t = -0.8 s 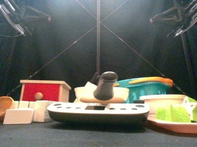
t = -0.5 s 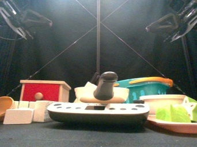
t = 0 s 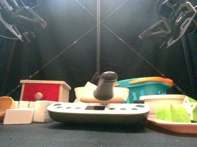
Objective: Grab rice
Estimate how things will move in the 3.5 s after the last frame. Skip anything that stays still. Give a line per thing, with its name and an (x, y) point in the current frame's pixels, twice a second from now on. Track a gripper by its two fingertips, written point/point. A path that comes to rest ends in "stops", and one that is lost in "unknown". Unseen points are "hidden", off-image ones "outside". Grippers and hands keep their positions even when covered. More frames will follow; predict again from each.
robot's left gripper: (40, 22)/(40, 22) (45, 34)/(45, 34) (50, 42)/(50, 42) (51, 52)/(51, 52) (44, 63)/(48, 59) (39, 81)/(50, 75) (41, 89)/(54, 82) (41, 95)/(55, 90)
robot's right gripper: (145, 35)/(145, 35) (148, 34)/(148, 34) (149, 35)/(148, 35) (149, 37)/(149, 37) (149, 41)/(149, 41) (149, 44)/(149, 44) (149, 45)/(149, 45) (149, 47)/(149, 48)

